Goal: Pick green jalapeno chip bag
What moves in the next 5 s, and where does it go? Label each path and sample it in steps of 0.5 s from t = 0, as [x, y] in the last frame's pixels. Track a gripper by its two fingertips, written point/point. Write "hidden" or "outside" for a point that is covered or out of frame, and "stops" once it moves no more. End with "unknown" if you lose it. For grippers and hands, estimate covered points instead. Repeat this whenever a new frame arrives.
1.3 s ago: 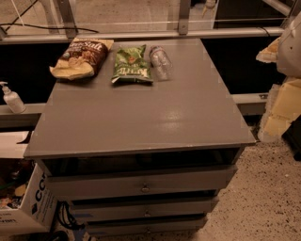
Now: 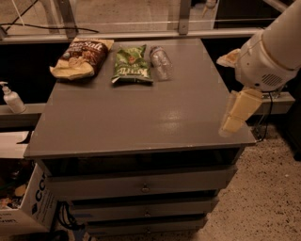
robot gripper: [224, 133]/[219, 62] [196, 115]/[195, 50] [173, 96]/[179, 38] [170, 96]/[177, 39] [164, 96]/[175, 40] [151, 90]/[163, 37] [137, 83]/[151, 34] [126, 81]/[141, 34] [122, 84]/[137, 40] [122, 87]/[137, 45] [122, 90]/[136, 50]

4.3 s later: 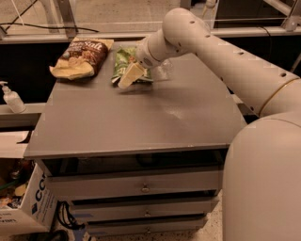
green jalapeno chip bag: [132, 65] [131, 66] [130, 68] [128, 70] [127, 70] [127, 69] [127, 69] [127, 60] [128, 52] [127, 49] [123, 35]
robot gripper: [121, 86]/[137, 44] [122, 89]/[137, 49] [122, 88]/[134, 55] [122, 86]/[130, 61] [122, 85]/[128, 64] [123, 84]/[127, 65] [123, 84]/[127, 65] [123, 74]/[127, 57] [123, 64]/[127, 49] [121, 61]/[126, 46] [119, 49]/[124, 33]

